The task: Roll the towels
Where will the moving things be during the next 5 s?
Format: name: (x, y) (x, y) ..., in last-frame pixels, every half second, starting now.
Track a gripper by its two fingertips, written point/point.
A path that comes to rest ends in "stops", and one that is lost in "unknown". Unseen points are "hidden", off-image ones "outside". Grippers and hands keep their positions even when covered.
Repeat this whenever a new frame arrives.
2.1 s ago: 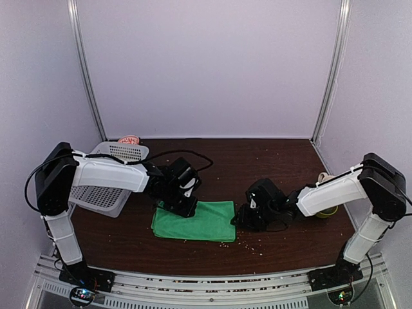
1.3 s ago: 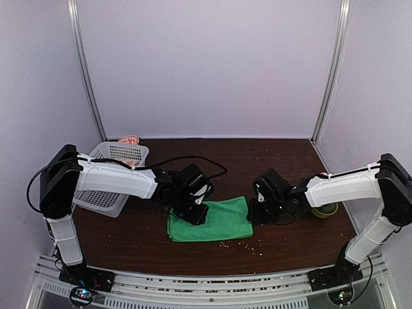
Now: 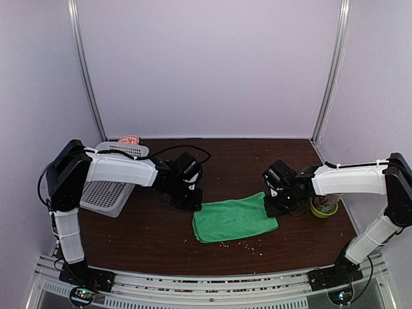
left gripper: (195, 211)/(202, 209) (204, 209)/(210, 207) (211, 219)/(217, 216) (205, 217)/(211, 214) (201, 218)/(207, 215) (197, 219)/(202, 216) (205, 219)/(211, 216) (207, 220)/(213, 217) (205, 219)/(211, 216) (201, 218)/(207, 215) (202, 218)/(208, 215)

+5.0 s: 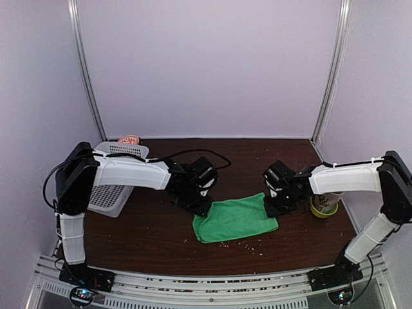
left gripper: (202, 218)/(207, 215) (205, 219)/(212, 216) (200, 217)/(206, 214) (195, 215)/(201, 212) (191, 219)/(196, 215) (198, 220)/(206, 217) (202, 221)/(212, 217) (188, 219)/(197, 214) (195, 218)/(203, 213) (202, 218)/(209, 212) (208, 219)/(215, 215)

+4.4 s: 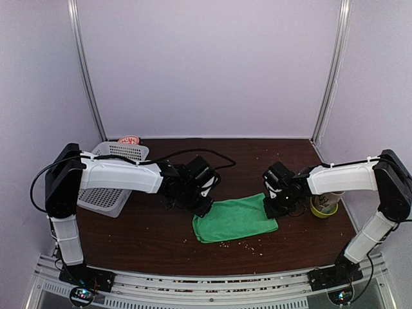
green towel: (234, 219) (235, 218) (235, 218) (236, 217) (236, 217) (236, 218) (236, 218) (236, 218) (240, 216) stops
left gripper: (202, 218)/(209, 212) (207, 218)/(214, 214) (213, 219)/(220, 217) (205, 220)/(212, 218) (189, 214)/(196, 211) (194, 196)/(204, 192) (219, 203)/(229, 200) (224, 205)/(233, 203) (225, 206)/(233, 205) (225, 208)/(233, 207) (224, 213)/(230, 212)
right gripper: (265, 213)/(268, 219) (266, 212)/(269, 218) (266, 211)/(270, 217) (264, 210)/(268, 216) (264, 210)/(268, 216) (264, 206)/(267, 211) (274, 210)/(277, 215) (272, 214)/(276, 218) (275, 210)/(278, 215) (273, 211)/(277, 216) (264, 222)/(269, 227)

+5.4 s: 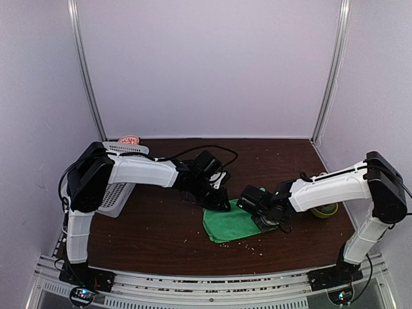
left gripper: (223, 211)/(230, 210) (224, 210)/(231, 209) (228, 204)/(235, 202) (238, 196)/(244, 195) (249, 195)/(255, 193) (256, 194)/(262, 191) (254, 199)/(260, 195) (253, 201)/(258, 196) (254, 200)/(258, 196) (253, 200)/(258, 196) (252, 197)/(256, 193)
right gripper: (259, 229)/(263, 233) (257, 230)/(262, 234) (256, 230)/(261, 235) (256, 230)/(261, 235) (256, 230)/(261, 236) (256, 230)/(261, 236) (251, 227)/(258, 235) (255, 218)/(262, 227) (266, 215)/(273, 222) (263, 219)/(270, 225) (262, 219)/(268, 226)

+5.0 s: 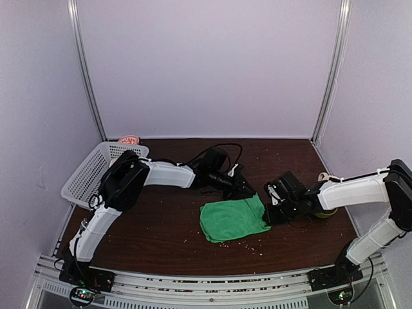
left gripper: (252, 197)/(256, 192) (234, 202)/(238, 198) (212, 215)/(217, 211) (206, 211)/(210, 207) (206, 210)/(210, 206) (207, 208)/(212, 204) (219, 194)/(224, 190) (238, 199)/(243, 195) (235, 200)/(239, 196) stops
right gripper: (262, 219)/(268, 226) (255, 224)/(260, 229) (246, 231)/(250, 234) (234, 241)/(237, 244) (232, 242)/(236, 245) (233, 244)/(237, 247) (236, 239)/(241, 244) (234, 238)/(241, 244) (230, 234)/(239, 244) (241, 208)/(249, 219) (245, 223)/(252, 230)

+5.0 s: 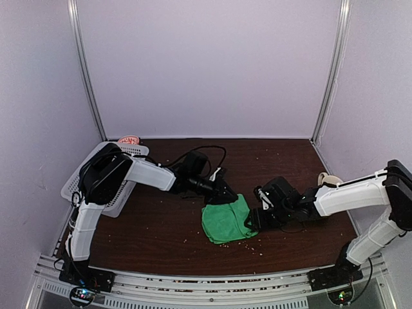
green towel: (228, 220) (225, 220) (221, 220) (217, 221) (215, 221) (214, 222) (214, 223) stops
left gripper: (234, 201)/(238, 197) (230, 205)/(234, 200) (215, 205)/(220, 201) (214, 202)/(218, 198) (216, 196)/(221, 191) (217, 202)/(221, 198) (216, 208)/(221, 204) (213, 209)/(218, 206) (210, 211)/(215, 207) (208, 211)/(212, 207) (207, 206)/(212, 202)
right gripper: (245, 223)/(252, 230) (243, 224)/(249, 230) (232, 233)/(237, 237) (222, 241)/(226, 243) (219, 242)/(223, 245) (218, 243)/(222, 246) (217, 243)/(222, 247) (218, 239)/(224, 244) (219, 234)/(227, 241) (219, 232)/(228, 239) (216, 240)/(222, 246)

